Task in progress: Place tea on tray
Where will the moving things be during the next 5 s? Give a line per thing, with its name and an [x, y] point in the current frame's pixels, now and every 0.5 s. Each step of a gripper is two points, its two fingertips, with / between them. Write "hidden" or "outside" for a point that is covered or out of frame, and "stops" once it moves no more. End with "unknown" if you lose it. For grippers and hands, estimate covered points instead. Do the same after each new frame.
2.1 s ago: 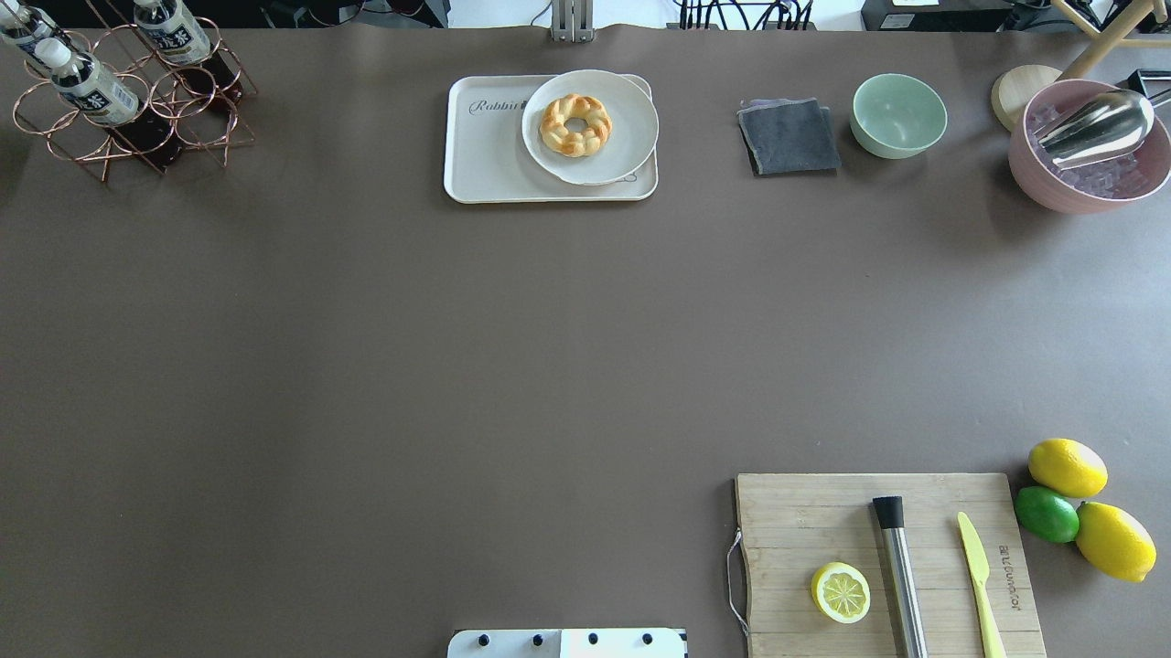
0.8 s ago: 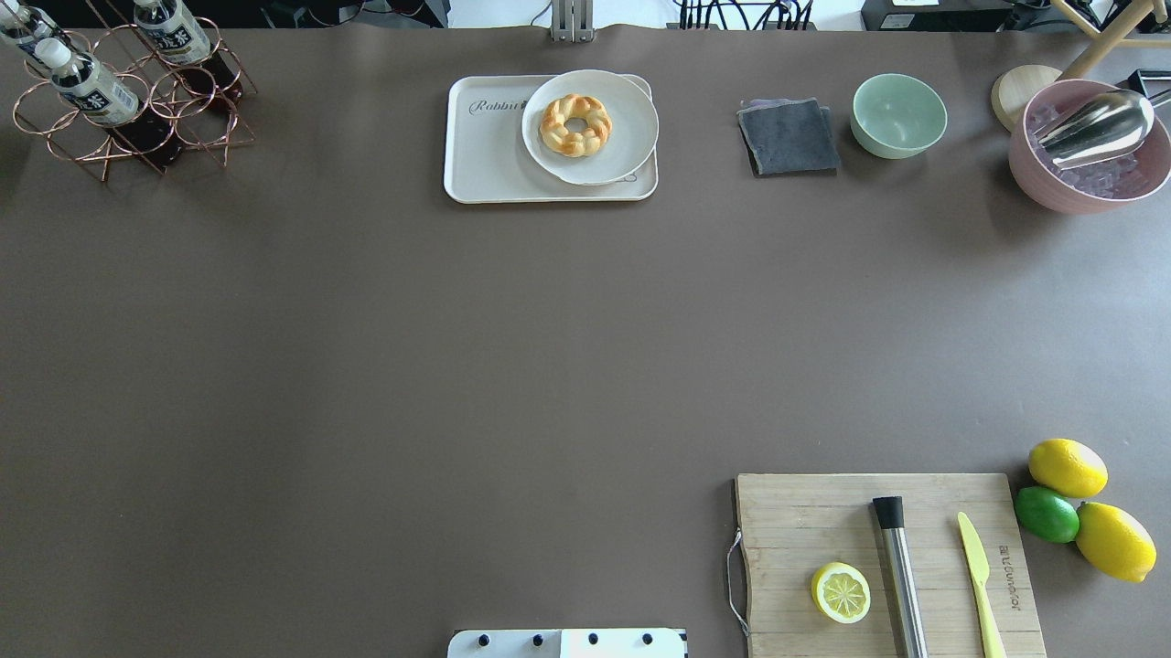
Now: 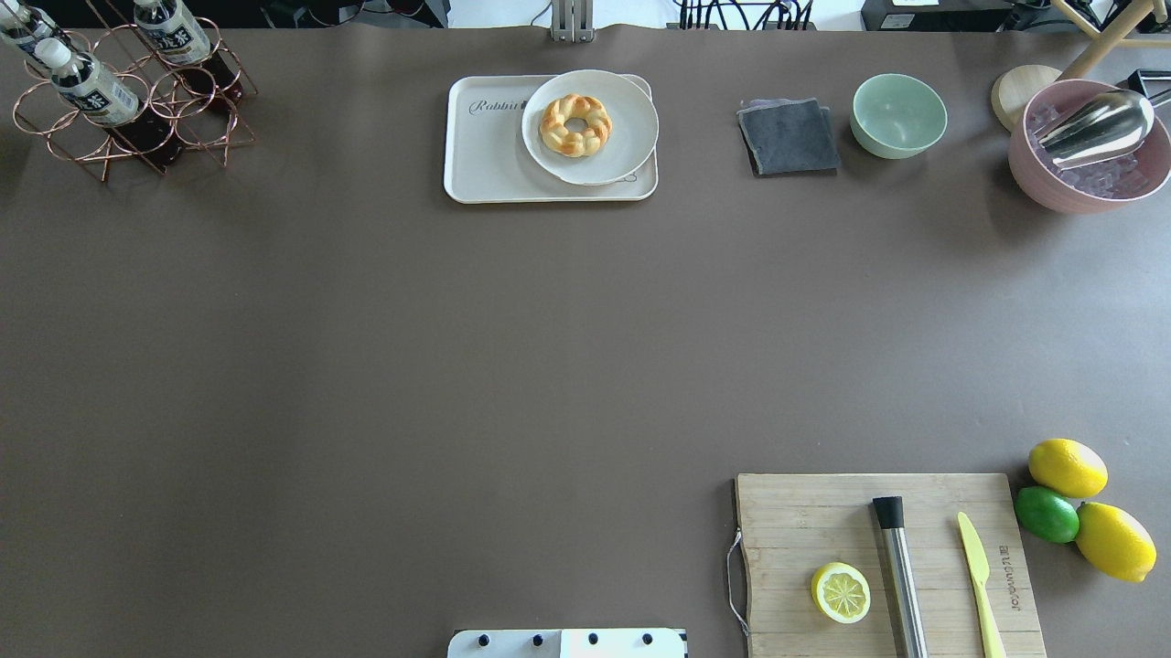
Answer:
dark tea bottle with white cap: [110, 102] [110, 102] [110, 102] [110, 102] [110, 102] [110, 102] [110, 102] [110, 102] [112, 102] [109, 96] [109, 76]
robot's left gripper: outside outside outside outside outside outside/[15, 74] outside/[63, 56] [11, 57]/[79, 70] [45, 69]/[71, 74] [18, 46]/[43, 49] outside

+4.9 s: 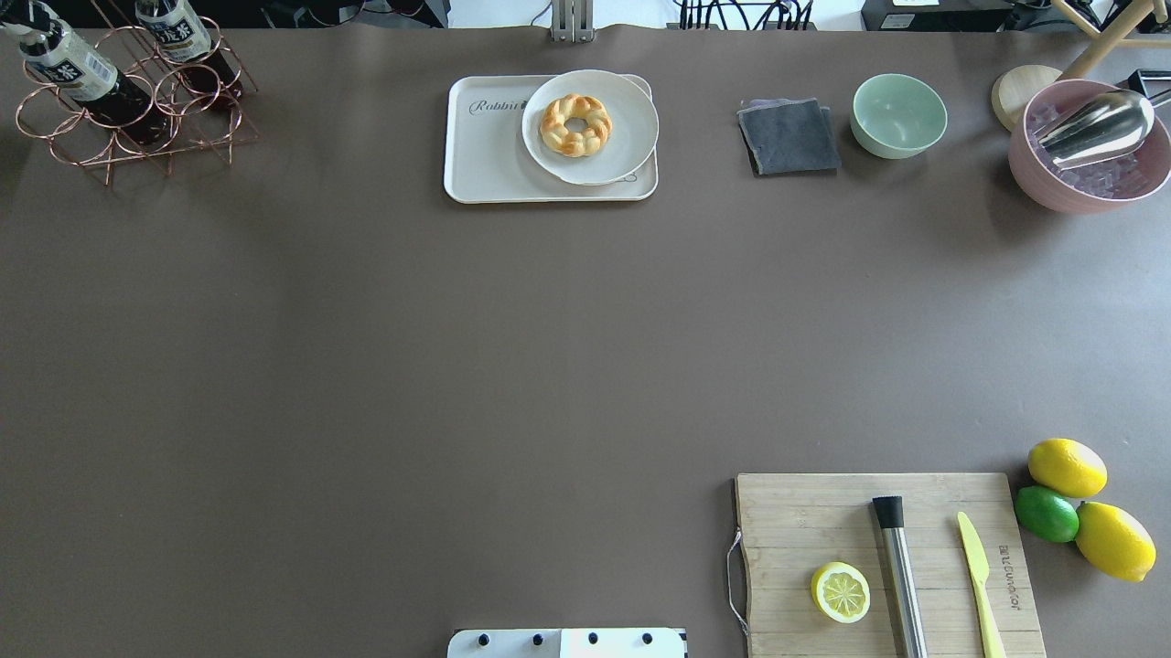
dark tea bottle with white cap: [95, 82] [141, 60] [204, 57] [356, 152] [500, 243] [533, 299] [557, 333] [565, 343] stops
robot's left gripper: outside outside outside [312, 78]/[344, 73] [465, 214]/[497, 210] [506, 267]/[538, 265] [526, 302]/[557, 300] [533, 315]/[563, 314] [513, 313]/[582, 310] [475, 275]/[564, 276] [271, 199]/[364, 214]

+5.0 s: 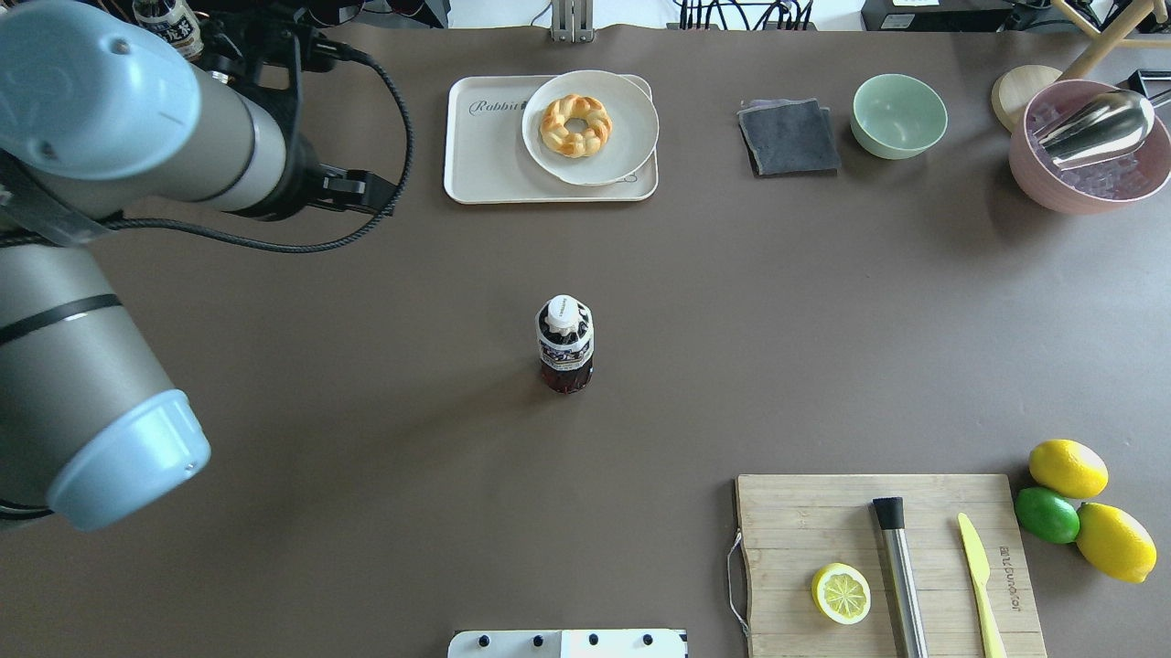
robot's left gripper: [280, 202]/[372, 217] outside/[23, 169] outside outside outside outside outside outside outside outside outside
robot's right gripper: outside [869, 170]/[945, 185] [606, 256]/[695, 266] [482, 312]/[576, 316] [492, 284]/[582, 285] [510, 296]/[593, 295] [530, 308]/[579, 308] [541, 316]/[576, 316] [543, 319]/[573, 318] [544, 285]/[576, 286] [509, 202]/[542, 205]

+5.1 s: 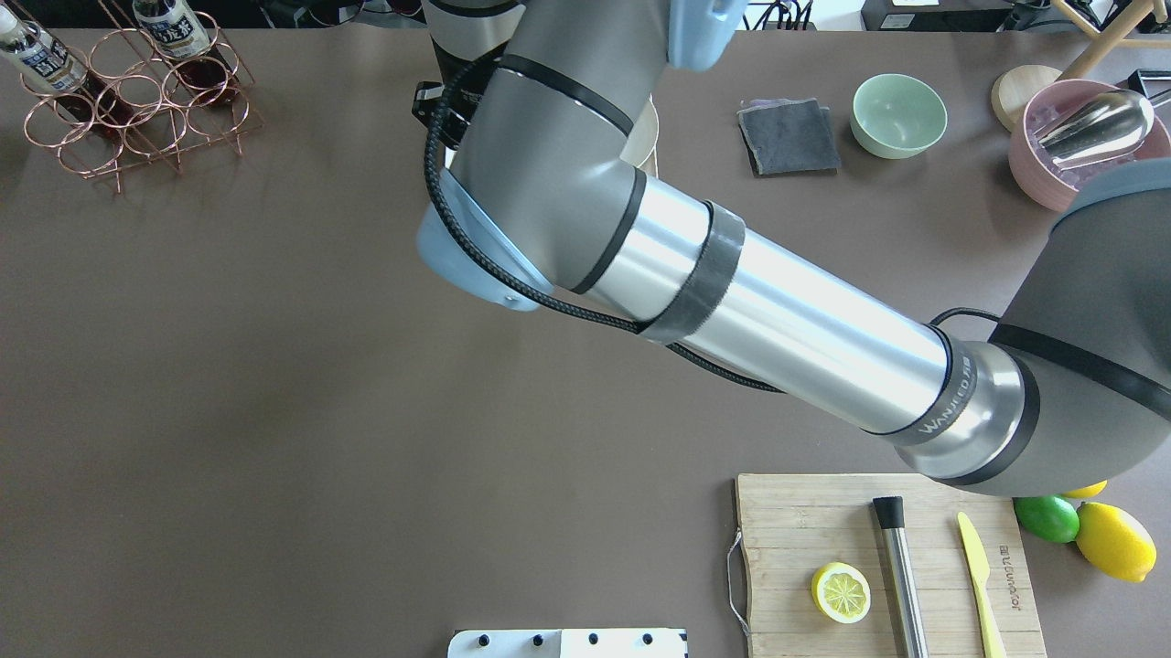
robot's right gripper: [488, 176]/[521, 179] [479, 91]/[509, 93] [458, 58]/[487, 59] [455, 51]/[483, 52] [457, 49]/[484, 50] [452, 59]/[479, 60] [449, 60]/[475, 60] [434, 59]/[486, 59] [400, 31]/[481, 34] [491, 38]/[581, 30] [804, 122]/[888, 93]

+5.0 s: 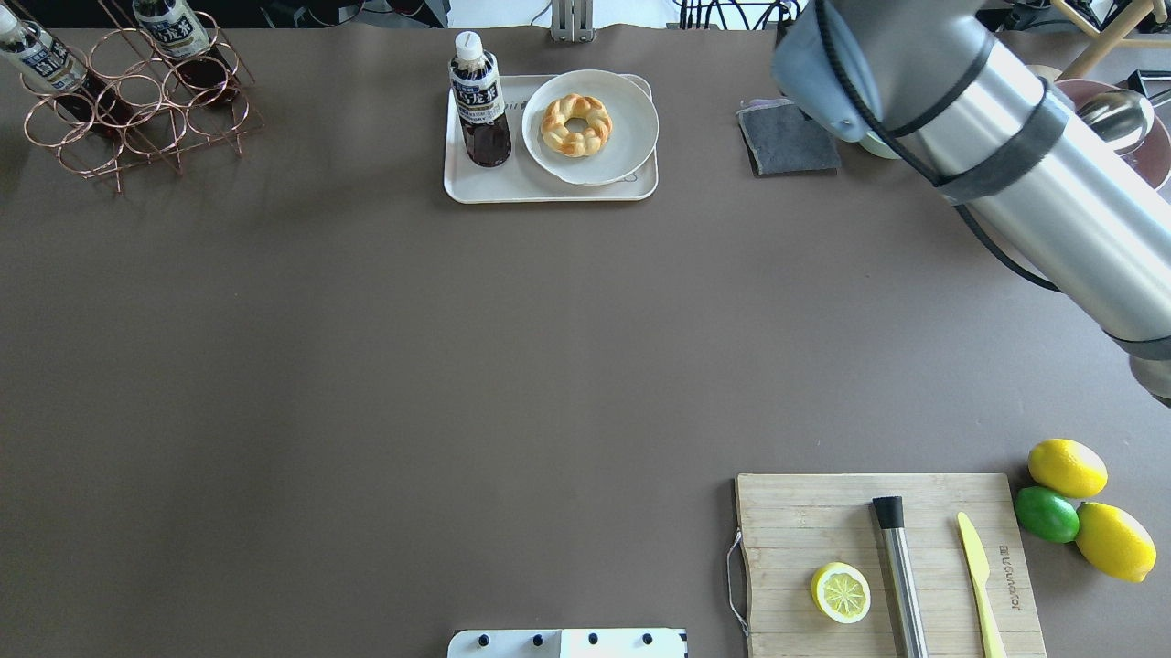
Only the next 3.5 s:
robot's right gripper: [792, 120]/[876, 91] [1076, 182]/[1156, 155] outside outside outside outside stops

